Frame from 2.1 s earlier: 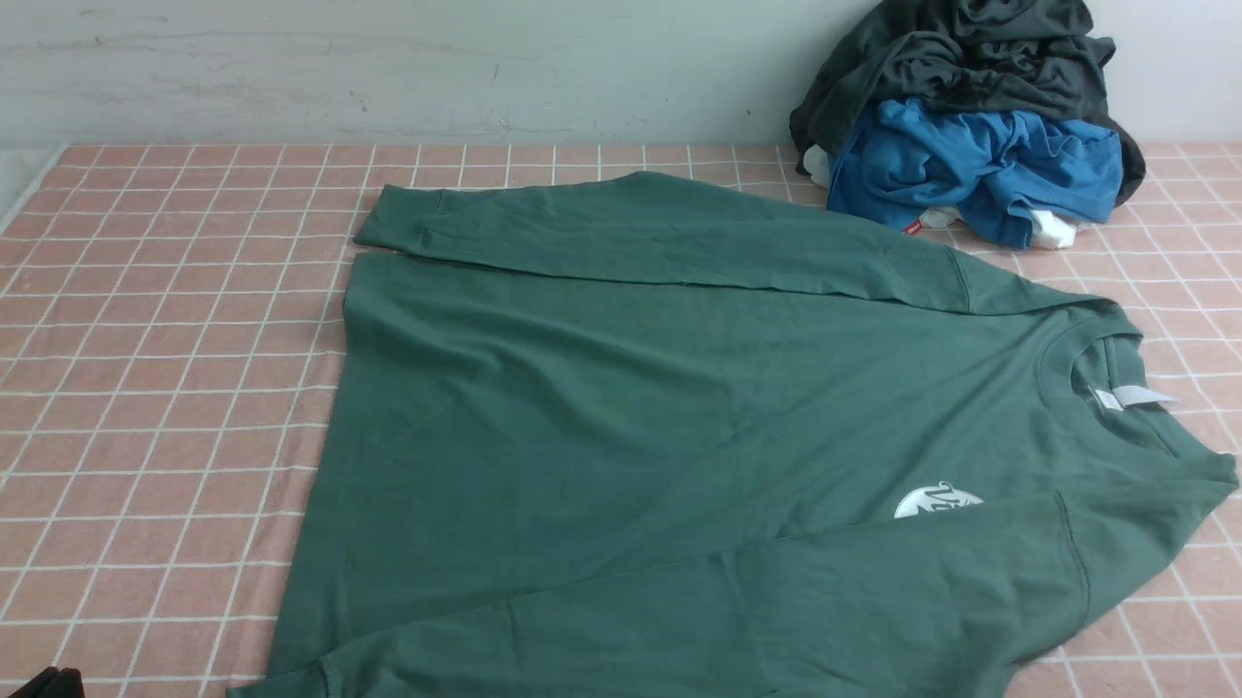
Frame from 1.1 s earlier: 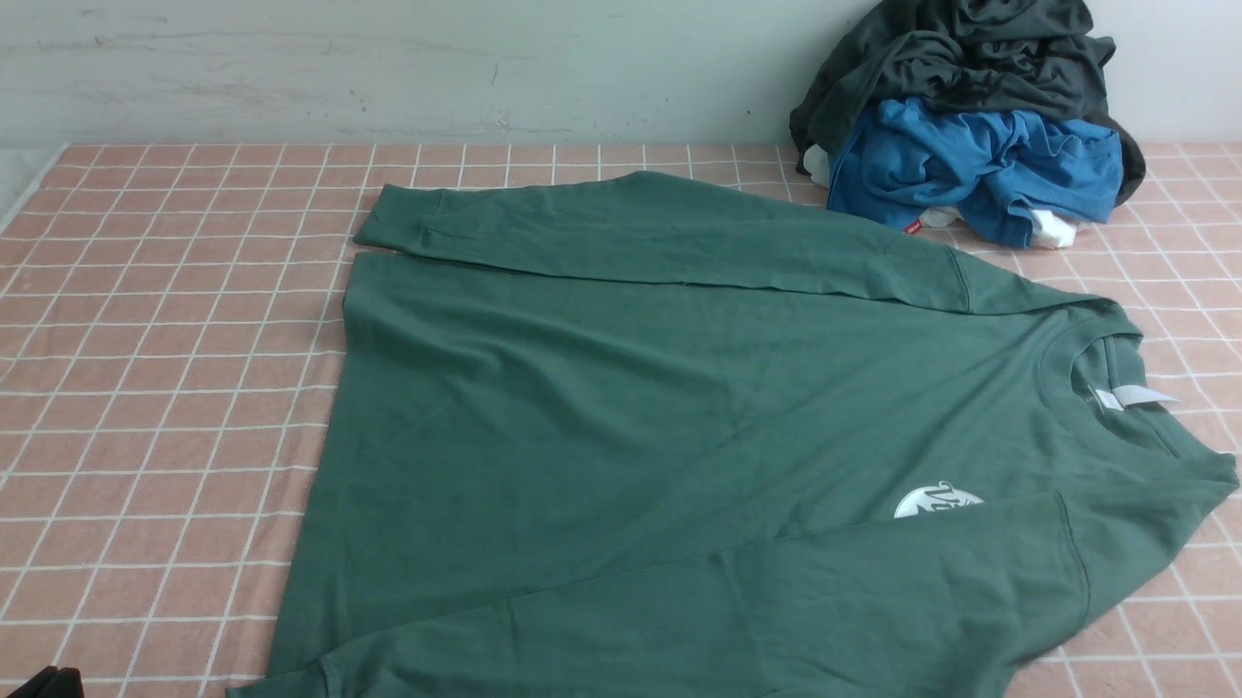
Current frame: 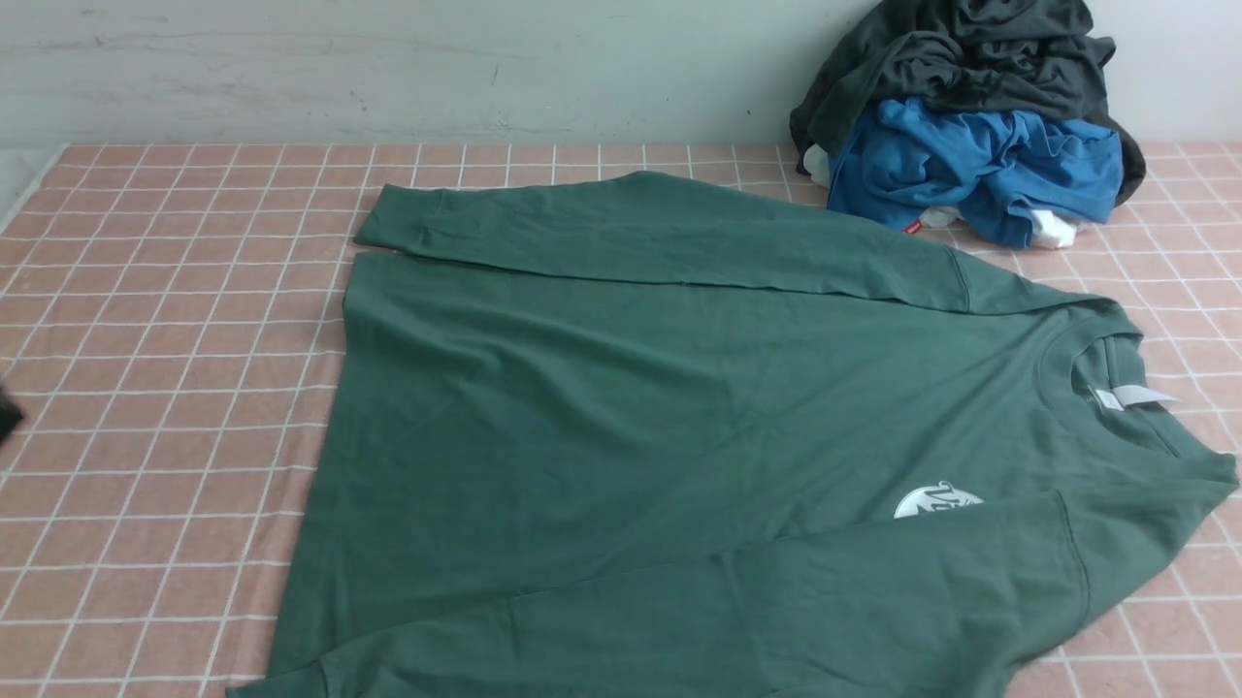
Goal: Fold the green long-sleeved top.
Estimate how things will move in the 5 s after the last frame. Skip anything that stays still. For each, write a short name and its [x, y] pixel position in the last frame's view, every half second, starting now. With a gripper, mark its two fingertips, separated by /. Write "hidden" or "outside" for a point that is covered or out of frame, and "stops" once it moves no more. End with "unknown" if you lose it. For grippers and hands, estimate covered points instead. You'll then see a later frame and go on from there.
robot's left gripper: outside [219, 677]/[260, 673] outside [262, 572]/[264, 572] [316, 307]/[319, 308] [337, 209]/[385, 206] [357, 220]/[397, 213] [365, 191]/[368, 191] [348, 246]/[352, 246] [317, 430]/[320, 431] [304, 417]/[362, 435]
robot's right gripper: outside [1111, 679]/[1112, 679] [1040, 695]/[1040, 694] [1037, 687]/[1037, 686] [1040, 661]/[1040, 661] [1020, 630]/[1020, 629] [1007, 618]/[1007, 618] [1013, 608]/[1013, 608] [1023, 589]/[1024, 588] [1025, 590]/[1025, 590] [1095, 599]/[1095, 599]

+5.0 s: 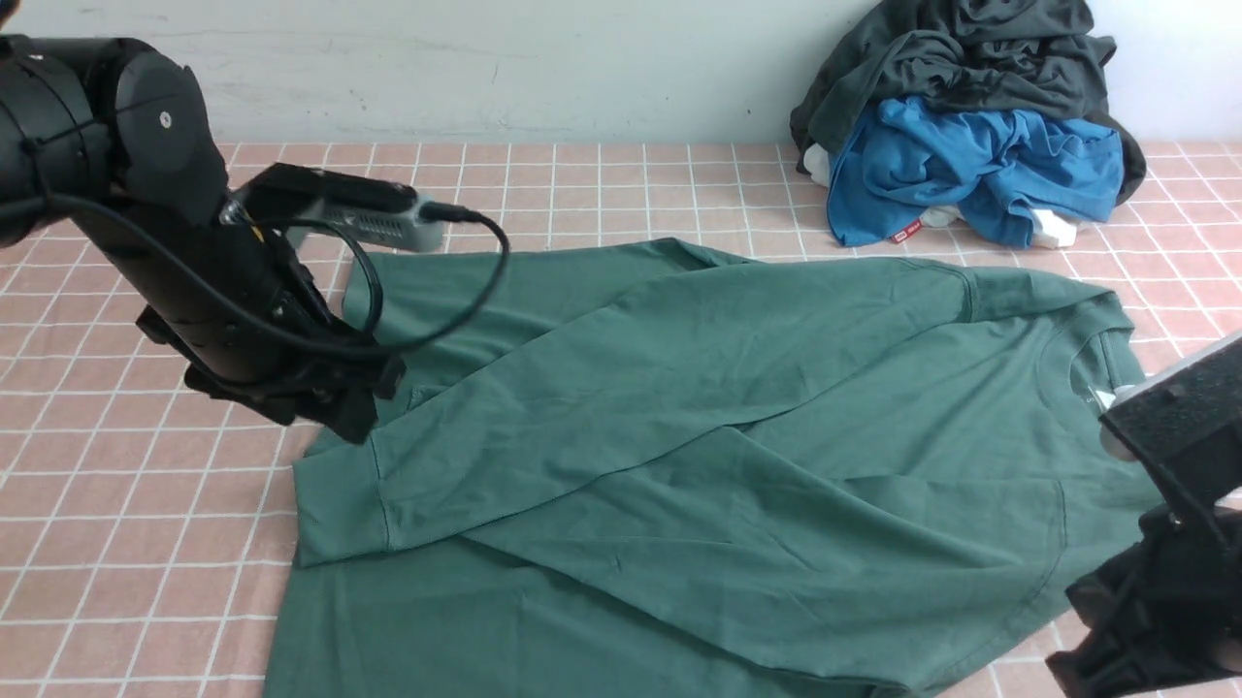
green long-sleeved top: [701, 485] [701, 485] [701, 485] [696, 483] [693, 446] [691, 399] [689, 353] [695, 352] [702, 362] [704, 366] [696, 361]
robot's left gripper: [304, 417]/[362, 435] outside outside outside [219, 687]/[220, 689] [235, 656]/[237, 657] [297, 249]/[299, 250] [332, 201]/[349, 208] [369, 251]/[394, 263] [334, 304]/[378, 312] [348, 285]/[350, 286]
robot's right gripper: [1095, 599]/[1095, 599] [998, 666]/[998, 666] [990, 669]/[990, 669] [1057, 621]/[1069, 589] [1060, 664]/[1052, 596] [1120, 579]/[1120, 577] [1034, 247]/[1035, 245] [970, 242]/[988, 219] [992, 319]/[997, 317] [956, 263]/[983, 248] [948, 268]/[955, 264]

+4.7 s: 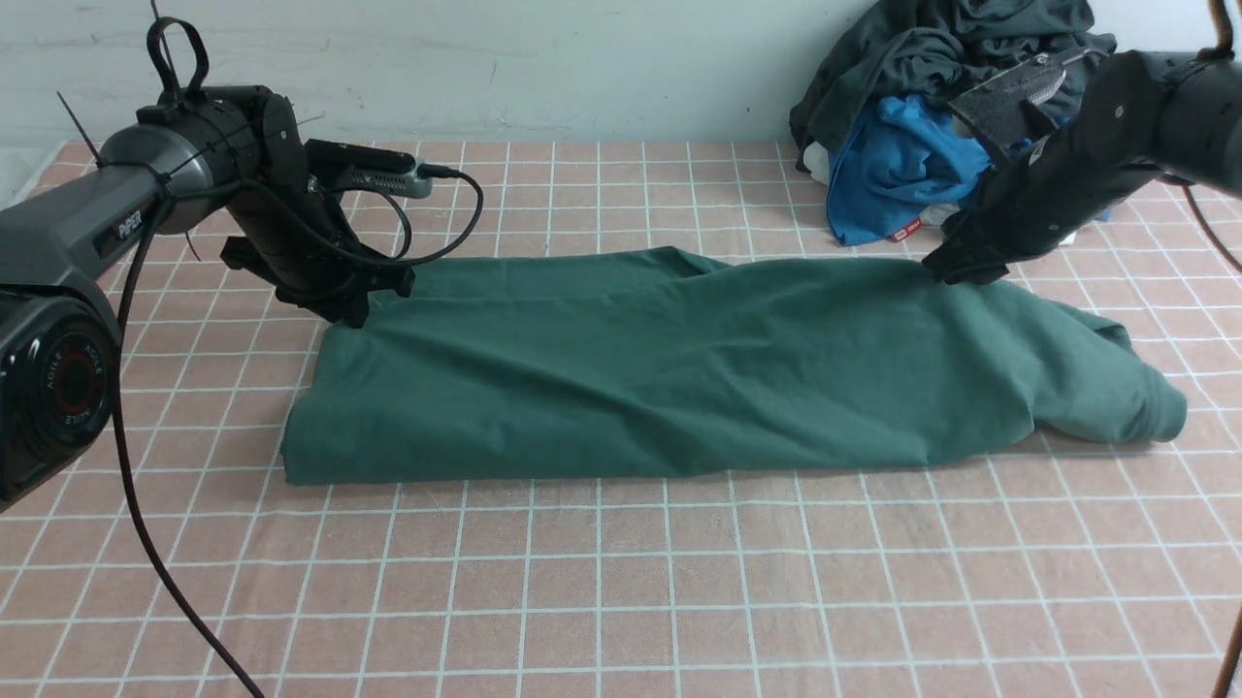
green long-sleeved top: [704, 366] [691, 357] [685, 349] [685, 349] [685, 349] [684, 345] [695, 330] [709, 317] [700, 323] stops
robot's left gripper: [350, 313]/[361, 316] [342, 238]/[345, 238] [330, 230]/[350, 236] [334, 253]/[362, 257] [329, 254]/[342, 255] [337, 265]/[339, 265] [323, 160]/[323, 160] [322, 181]/[356, 186] [388, 311]/[392, 312] [277, 146]/[277, 146] [250, 197]/[251, 197]
robot's right gripper: [947, 272]/[978, 256] [948, 252]/[948, 252] [915, 241]/[942, 228] [901, 276]/[927, 264] [910, 273]/[911, 272] [910, 268]/[911, 268] [924, 194]/[925, 193] [917, 203]/[943, 190] [933, 314]/[941, 312] [1095, 231]/[1108, 229] [1074, 368]/[1144, 386]

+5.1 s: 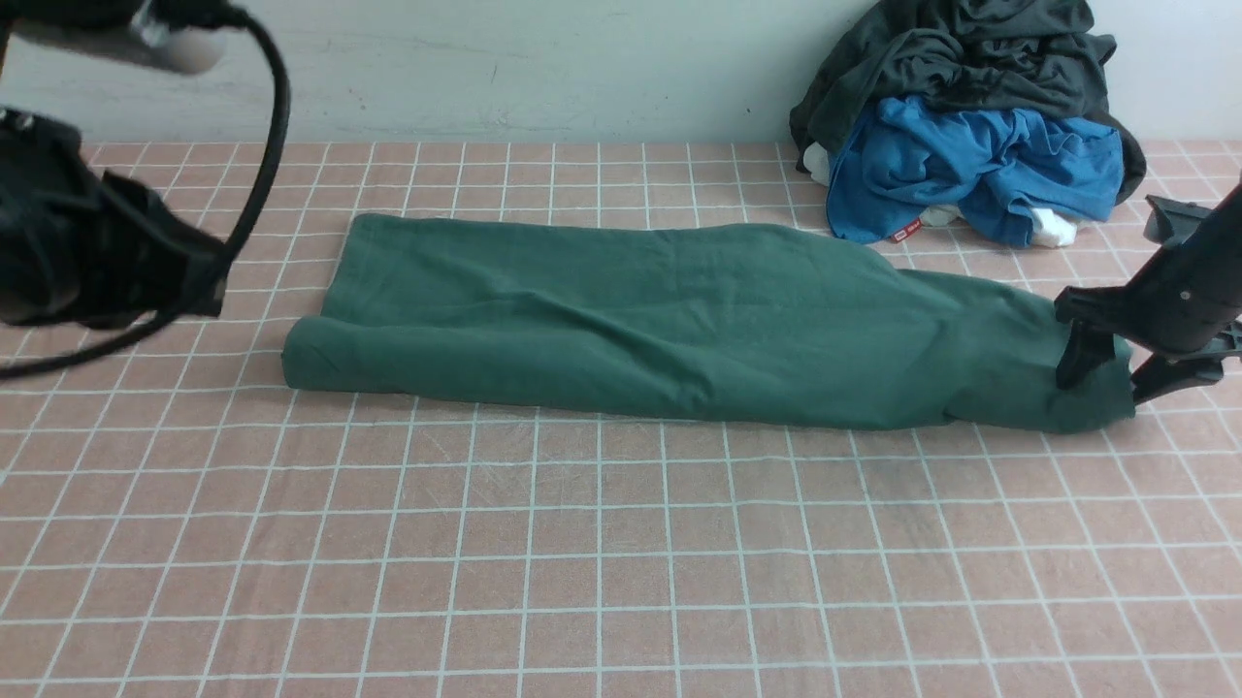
green long-sleeved top: [697, 326] [704, 322] [721, 304] [626, 321] [615, 324] stops
robot's left gripper: [201, 269]/[201, 270] [38, 520]/[38, 520] [83, 501]/[84, 501] [96, 502]/[96, 502] [97, 502]/[97, 502] [92, 496]/[92, 496] outside outside stops
robot's right gripper: [1065, 386]/[1125, 402] [1128, 346]/[1132, 346] [954, 85]/[957, 84] [478, 223]/[485, 222] [452, 212]/[490, 201] [376, 343]/[376, 343] outside outside outside outside outside

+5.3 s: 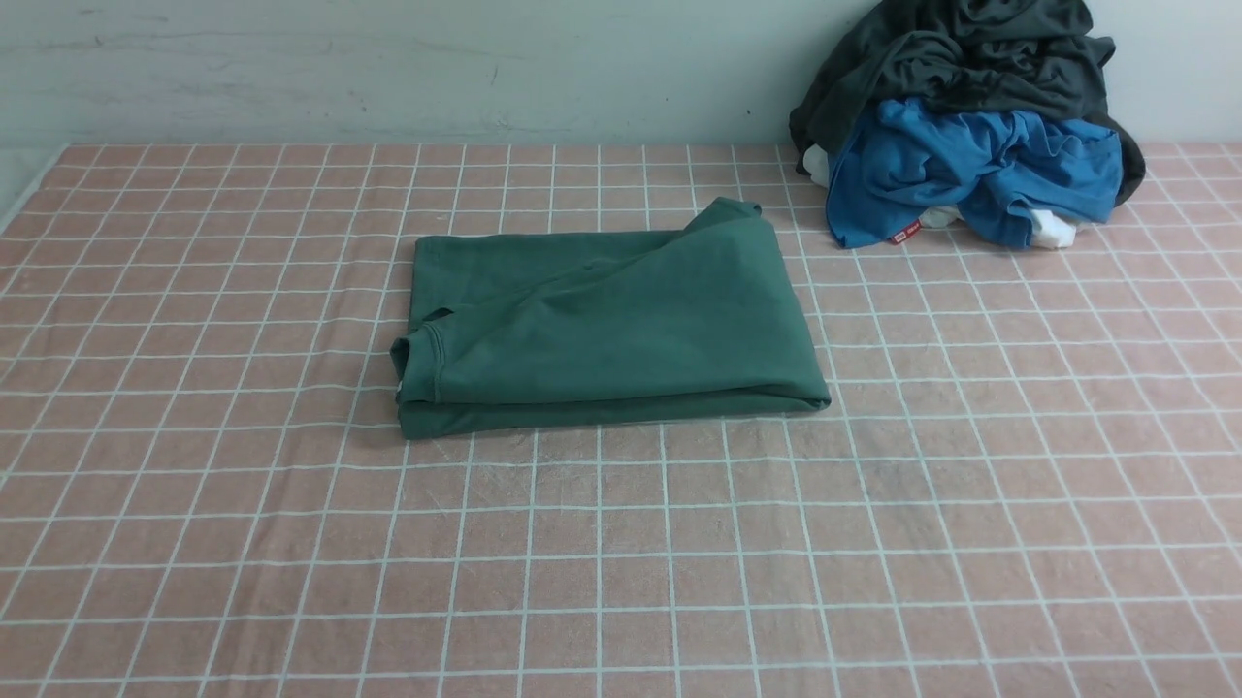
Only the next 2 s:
robot's left gripper: outside outside [19, 620]/[20, 620] outside outside

